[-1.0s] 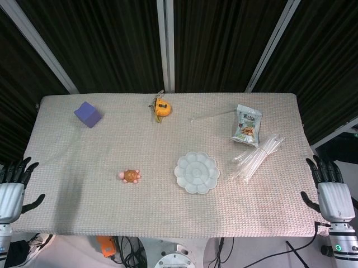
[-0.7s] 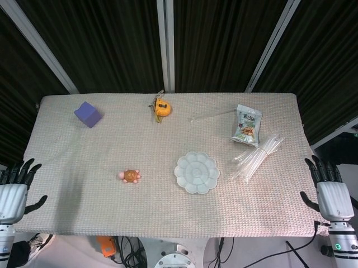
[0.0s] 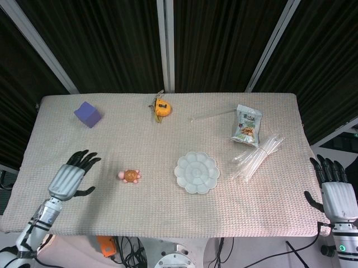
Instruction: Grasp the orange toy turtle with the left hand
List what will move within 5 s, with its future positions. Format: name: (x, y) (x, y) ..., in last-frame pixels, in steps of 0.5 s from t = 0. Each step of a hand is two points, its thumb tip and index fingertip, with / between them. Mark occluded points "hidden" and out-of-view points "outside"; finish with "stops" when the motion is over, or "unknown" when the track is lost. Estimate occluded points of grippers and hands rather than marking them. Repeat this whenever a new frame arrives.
orange toy turtle: (130, 176) (130, 176) (130, 176) (127, 176) (123, 174) (123, 173) (122, 173) (122, 171) stops
left hand: (94, 188)/(100, 159) (124, 181)/(131, 160) (129, 182)/(134, 166) (127, 180)/(129, 170) (123, 179)/(124, 169) (120, 182)/(124, 167) (123, 176)/(124, 168) (123, 176)/(124, 168) (121, 174)/(127, 164) (121, 173)/(124, 165) (121, 172)/(123, 165)
right hand: (306, 192)/(311, 159) (312, 193)/(318, 159) (317, 193)/(324, 159) stops

